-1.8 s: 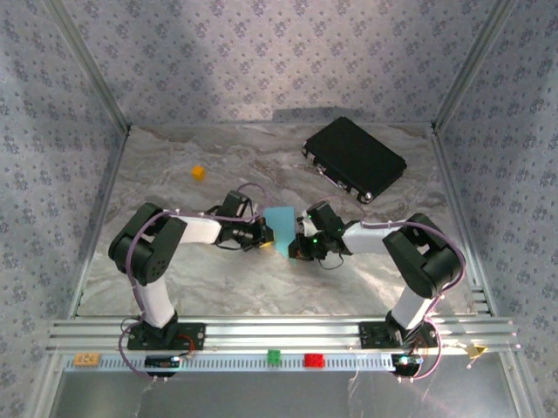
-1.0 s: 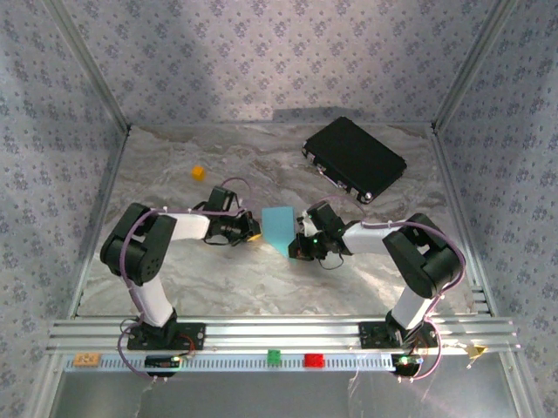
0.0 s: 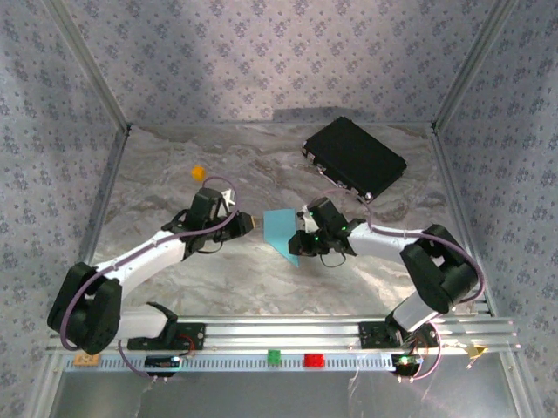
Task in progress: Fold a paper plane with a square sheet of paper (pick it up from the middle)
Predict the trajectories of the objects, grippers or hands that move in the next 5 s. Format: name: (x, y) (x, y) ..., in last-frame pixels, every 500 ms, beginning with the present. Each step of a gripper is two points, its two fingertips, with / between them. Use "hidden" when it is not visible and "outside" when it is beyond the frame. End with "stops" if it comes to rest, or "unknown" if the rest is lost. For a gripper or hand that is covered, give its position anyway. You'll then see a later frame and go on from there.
robot's left gripper: (248, 225)/(252, 223) (248, 229)/(257, 225) (253, 227)/(262, 222) (257, 225)/(267, 220) (263, 223)/(274, 216) (265, 225)/(275, 218) (274, 221)/(276, 220) (271, 223)/(271, 223) (273, 227)/(276, 225) (276, 223)/(279, 221) (276, 222)/(279, 221)
robot's right gripper: (290, 249)/(292, 249) (295, 237)/(303, 238) (292, 235)/(297, 237) (295, 234)/(295, 234) (297, 233)/(297, 233) (297, 234)/(298, 234) (297, 233)/(300, 233) (299, 229)/(309, 232) (294, 234)/(306, 232) (284, 255)/(295, 246) (286, 257)/(295, 248)

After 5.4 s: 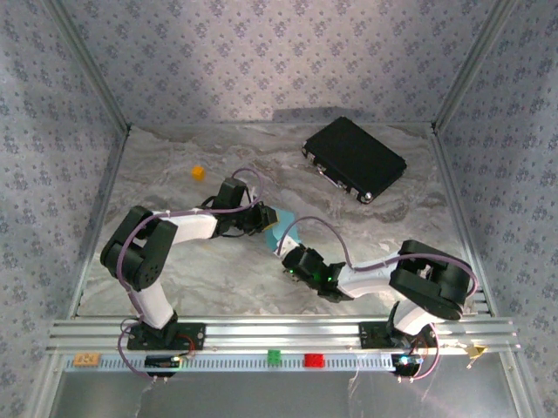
robot's right gripper: (289, 255)/(295, 249) (289, 254)/(294, 249) (289, 254)/(294, 249) (288, 253)/(295, 248) (290, 252)/(294, 249) (293, 250)/(293, 249) (294, 245)/(294, 245) (291, 247)/(292, 247) (289, 250)/(292, 249) stops

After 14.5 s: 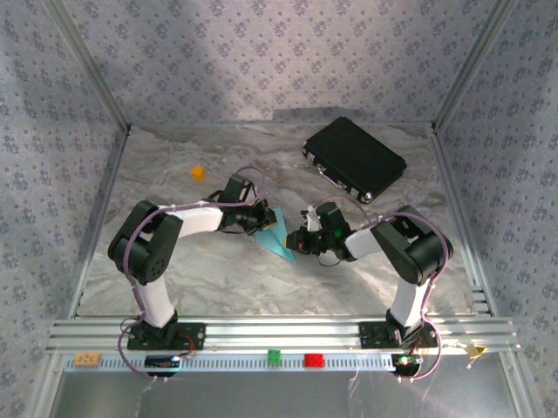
robot's right gripper: (284, 244)/(284, 244) (284, 244)/(284, 244) (284, 244)/(284, 244) (283, 244)/(285, 245) (286, 248)/(288, 249) (287, 249)/(289, 250) (291, 253)/(292, 253) (293, 255)/(293, 256) (295, 258)/(296, 258) (297, 259)/(299, 260) (301, 260)/(303, 261)

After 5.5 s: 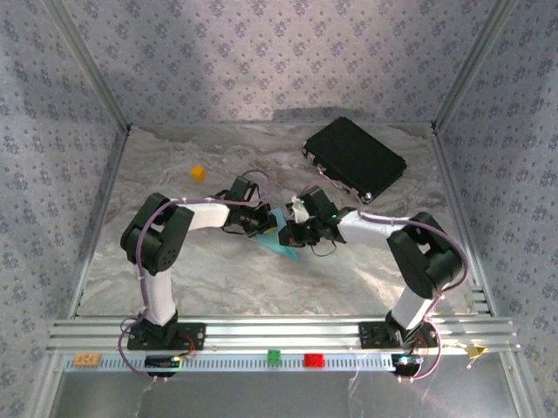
robot's left gripper: (276, 227)/(276, 227) (276, 227)/(276, 227) (277, 228)/(277, 228) (277, 229)/(277, 229) (277, 229)/(277, 229) (277, 229)/(277, 229) (277, 229)/(277, 229) (277, 227)/(278, 227) (284, 237)/(284, 237) (278, 231)/(278, 231) (266, 219)/(266, 219)
robot's right gripper: (279, 242)/(279, 242) (278, 245)/(279, 245) (283, 252)/(283, 252) (289, 258)/(290, 258) (298, 267)/(298, 267) (284, 241)/(284, 241) (285, 245)/(285, 245) stops

